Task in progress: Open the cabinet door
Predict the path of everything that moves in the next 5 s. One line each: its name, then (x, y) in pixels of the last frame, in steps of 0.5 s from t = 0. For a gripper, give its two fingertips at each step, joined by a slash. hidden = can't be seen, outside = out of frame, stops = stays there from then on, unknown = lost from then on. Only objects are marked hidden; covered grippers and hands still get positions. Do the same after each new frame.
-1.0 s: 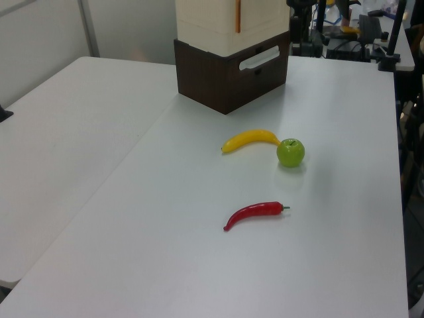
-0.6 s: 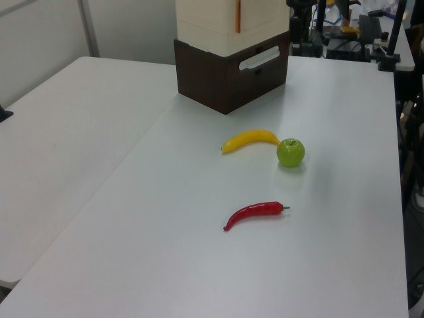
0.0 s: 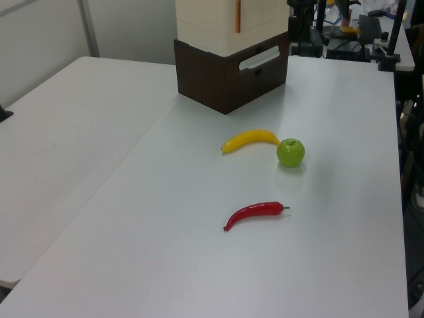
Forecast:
cream cabinet door with brown handle: (261, 13) (261, 13) (261, 13) (261, 13) (261, 13) (261, 13) (262, 13) (264, 14) (267, 14) (270, 15) (271, 16)
gripper: (305, 42)/(296, 55) (298, 31)/(283, 43) (280, 21)/(263, 31) (258, 12)/(241, 19) (246, 14)/(235, 19) (242, 15)/(237, 18) (240, 17)/(238, 18) (246, 19)/(243, 20) (257, 22)/(251, 26) outside/(252, 2) outside

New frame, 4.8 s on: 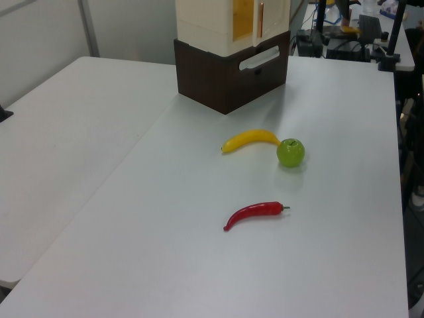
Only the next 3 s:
cream cabinet door with brown handle: (271, 16) (272, 16) (277, 17) (292, 17) (311, 15) (321, 12) (325, 11)
gripper: outside outside outside/(245, 1) (282, 4)/(266, 14) (298, 8)/(285, 20) (285, 29)/(274, 41) (296, 50)/(287, 65)

